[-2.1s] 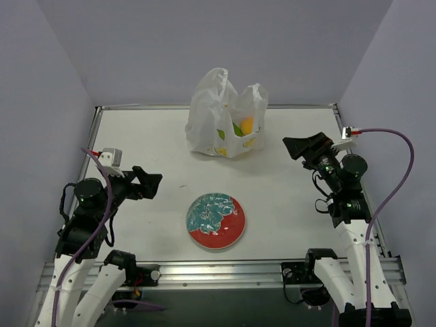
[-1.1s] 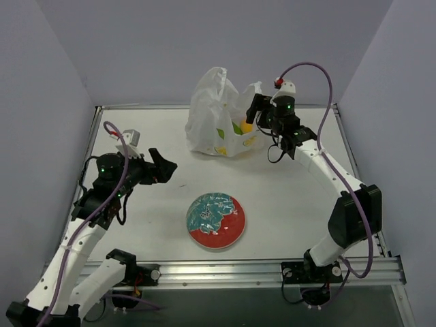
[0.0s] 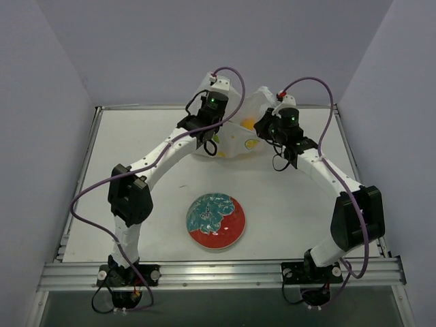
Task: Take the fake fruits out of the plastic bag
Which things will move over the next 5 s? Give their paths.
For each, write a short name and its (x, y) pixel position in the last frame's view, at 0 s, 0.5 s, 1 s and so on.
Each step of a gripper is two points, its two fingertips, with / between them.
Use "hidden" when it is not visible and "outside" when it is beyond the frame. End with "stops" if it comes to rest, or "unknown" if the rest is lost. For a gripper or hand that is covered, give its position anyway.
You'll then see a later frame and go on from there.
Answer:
white plastic bag with lemon print: (230, 120) (227, 133) (226, 153) (226, 162) (229, 161) (230, 160) (231, 159) (230, 157) stops
round orange fruit: (249, 126) (246, 136) (246, 150) (247, 151) hidden hidden hidden hidden hidden hidden hidden
brown longan bunch with leaves: hidden hidden (214, 153) (217, 160) (218, 159) (220, 159) (221, 159) (222, 157) stops
left gripper: (206, 107)/(204, 103) (198, 133)/(196, 128) (195, 162)/(193, 159) (191, 173)/(189, 169) (190, 175)/(188, 172) (193, 178)/(191, 175) (194, 178)/(192, 175) (195, 175)/(193, 171) stops
right gripper: (255, 126)/(259, 122) (251, 129)/(255, 126) (248, 155)/(251, 152) (248, 166)/(254, 155) (244, 158)/(251, 140) (236, 151)/(238, 136) (229, 152)/(230, 140) (225, 148)/(226, 134) (224, 146)/(224, 131) (227, 147)/(229, 132) (228, 148)/(234, 133)

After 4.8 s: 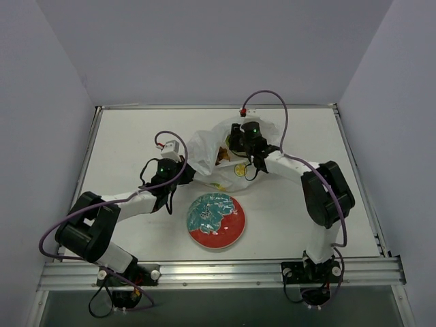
green star fruit: (234, 145) (228, 152) (226, 163) (211, 195) (203, 215) stops
right gripper: (230, 146)/(234, 132) (226, 152)/(234, 136) (223, 165)/(234, 148) (208, 199)/(213, 182) (208, 205)/(211, 188) (235, 163)/(241, 145) (238, 160)/(242, 147) (230, 162)/(237, 141) (225, 151)/(234, 130) (225, 153)/(234, 132) (229, 148)/(239, 127)

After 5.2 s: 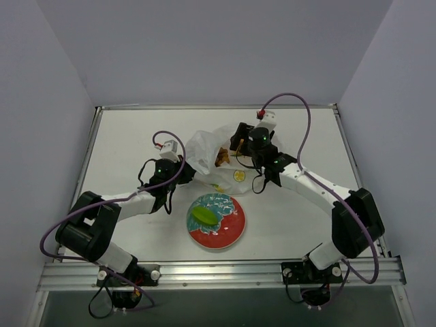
round orange fruit: (244, 146) (230, 187) (222, 205) stops
brown longan bunch with leaves: (221, 157) (221, 157) (221, 157) (221, 157) (221, 157) (221, 158) (221, 153) (220, 157) (221, 169) (228, 182) (225, 193)
left gripper: (196, 172)/(194, 169) (196, 172)/(193, 169) (196, 172)/(193, 169) (196, 172)/(193, 168) (196, 170)/(193, 168) (195, 170)/(193, 167) (193, 171)/(191, 168) (191, 174)/(189, 170) (191, 177)/(188, 173) (190, 178)/(188, 175) (194, 159)/(192, 156)
right gripper: (230, 146)/(242, 125) (219, 187)/(223, 166) (214, 196)/(217, 176) (215, 182)/(217, 161) (215, 163)/(217, 141) (214, 166)/(219, 147) (221, 153)/(226, 140) (223, 155)/(228, 143) (224, 171)/(229, 157) (233, 184)/(236, 169) (231, 195)/(236, 180)

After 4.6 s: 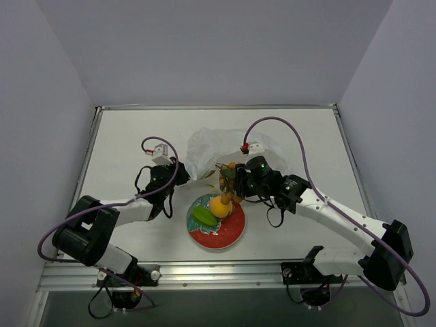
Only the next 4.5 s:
brown longan bunch with leaves: (229, 183) (224, 195) (213, 227) (213, 237) (216, 234) (219, 232) (222, 230) stops
left gripper: (190, 178)/(188, 174) (195, 156)/(193, 153) (197, 150)/(194, 148) (195, 160)/(192, 158) (196, 162)/(189, 158) (198, 160)/(186, 153) (201, 157)/(182, 147) (194, 154)/(171, 147) (174, 161)/(147, 155) (155, 169)/(127, 163)
right gripper: (234, 185)/(237, 170) (230, 196)/(236, 182) (220, 227)/(223, 213) (216, 234)/(217, 222) (219, 226)/(223, 215) (224, 218)/(231, 206) (229, 209)/(240, 196) (244, 190)/(262, 183) (266, 178)/(291, 177) (281, 172)/(312, 174)

